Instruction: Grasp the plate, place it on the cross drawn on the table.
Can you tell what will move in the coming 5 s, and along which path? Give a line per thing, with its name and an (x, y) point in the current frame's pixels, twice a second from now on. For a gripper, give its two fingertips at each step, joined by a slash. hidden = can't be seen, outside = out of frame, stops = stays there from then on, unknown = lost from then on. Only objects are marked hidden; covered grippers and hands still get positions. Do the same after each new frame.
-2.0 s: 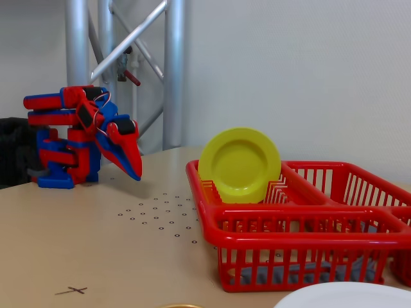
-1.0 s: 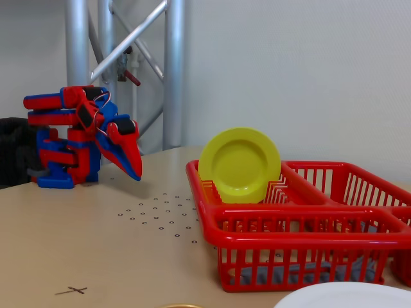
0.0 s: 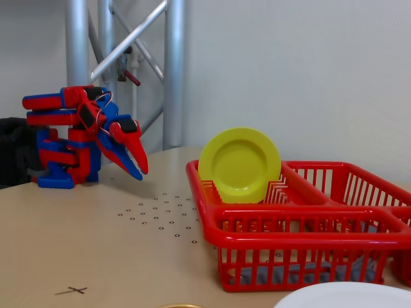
yellow-green plastic plate: (240, 167) (240, 167) (240, 167) (240, 167) (240, 167) (240, 166) (241, 165) (241, 154) (243, 126) (235, 78) (192, 90)
gripper: (143, 181)/(146, 178) (144, 183)/(159, 172) (188, 145)/(204, 134) (208, 147)/(223, 138) (219, 162)/(233, 157) (223, 170)/(233, 168) (227, 167)/(227, 167) (229, 154)/(229, 154) (236, 132)/(236, 132) (225, 74)/(225, 73) (183, 85)/(183, 84)

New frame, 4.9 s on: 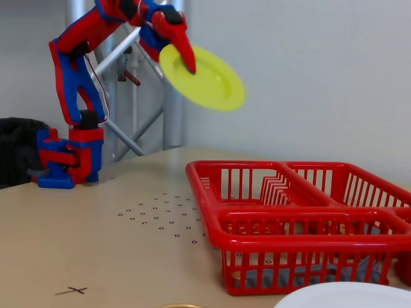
yellow-green plastic plate: (202, 77) (153, 144) (104, 211) (80, 244) (87, 266) (89, 271) stops
gripper: (191, 84)/(191, 84) (136, 132)/(136, 132) (99, 205)/(99, 204) (70, 237)/(74, 235) (66, 254)/(85, 252) (76, 219)/(96, 212) (140, 174)/(140, 174) (165, 145)/(165, 144) (161, 161)/(161, 161) (152, 172)/(152, 172) (145, 180)/(145, 180)

